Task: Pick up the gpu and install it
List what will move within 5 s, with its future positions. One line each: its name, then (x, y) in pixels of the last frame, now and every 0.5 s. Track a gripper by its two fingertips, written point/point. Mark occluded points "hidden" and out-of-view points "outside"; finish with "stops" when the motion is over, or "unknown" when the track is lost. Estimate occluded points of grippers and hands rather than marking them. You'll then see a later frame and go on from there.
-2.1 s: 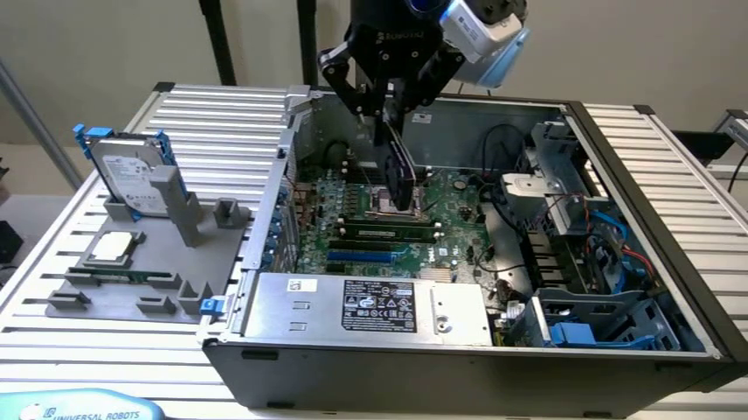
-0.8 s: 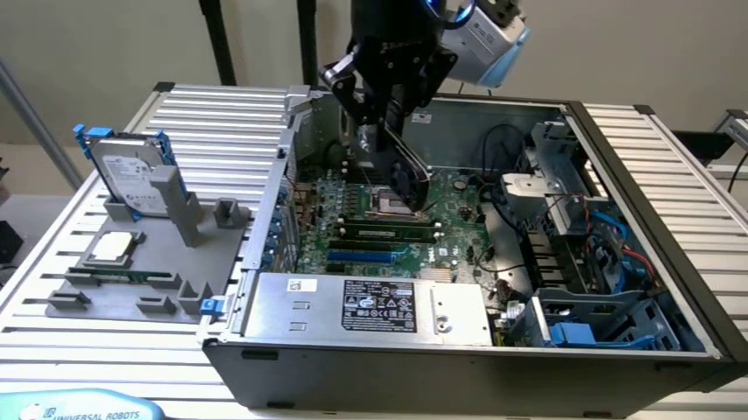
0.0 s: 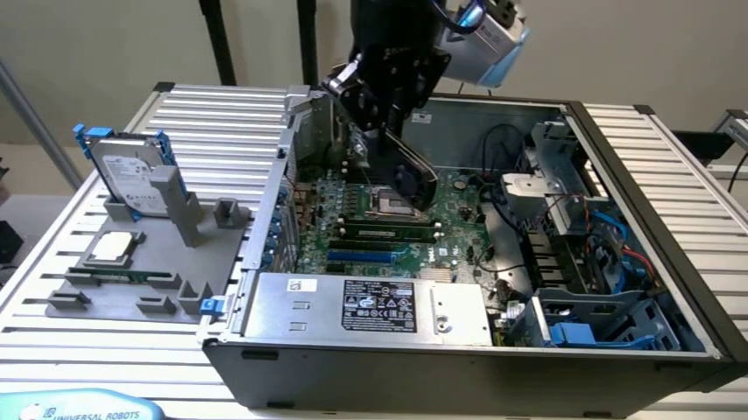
graphics card with black cooler: (388, 160) (387, 161) (386, 162) (386, 162) (385, 163) (385, 164) (385, 165) (385, 168) (384, 171) (382, 174) (379, 181)
gripper: (389, 146)/(377, 152) (388, 148)/(377, 154) (387, 149)/(378, 157) (386, 151)/(378, 159) (386, 153)/(378, 161) (386, 155)/(379, 164) (385, 157)/(381, 166) (385, 159)/(382, 169) (385, 162)/(383, 172) (384, 166)/(383, 176) (382, 172)/(382, 182)

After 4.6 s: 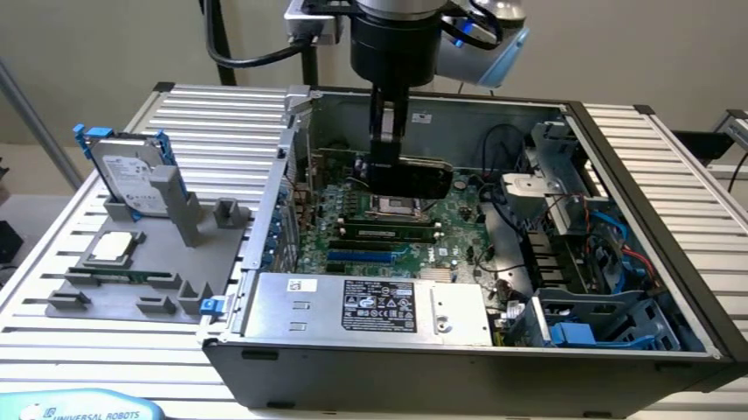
graphics card with black cooler: (382, 175) (378, 182) (374, 190) (370, 197) (367, 204) (364, 211) (361, 217) (360, 222) (358, 226) (356, 230) (355, 233)
gripper: (383, 168)/(383, 178) (380, 174)/(381, 184) (376, 182)/(376, 192) (371, 191)/(371, 201) (367, 198)/(366, 209) (365, 205)/(365, 215) (363, 211)/(363, 221) (363, 216)/(362, 227) (363, 221)/(362, 232) (362, 226)/(361, 236) (362, 229)/(361, 240)

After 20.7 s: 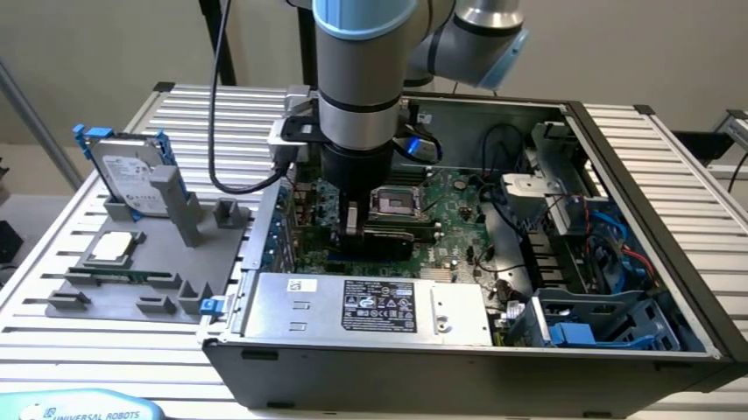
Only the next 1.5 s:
gripper: (354, 237)/(353, 248) (355, 227)/(353, 242) (355, 216)/(354, 230) (355, 213)/(354, 220)

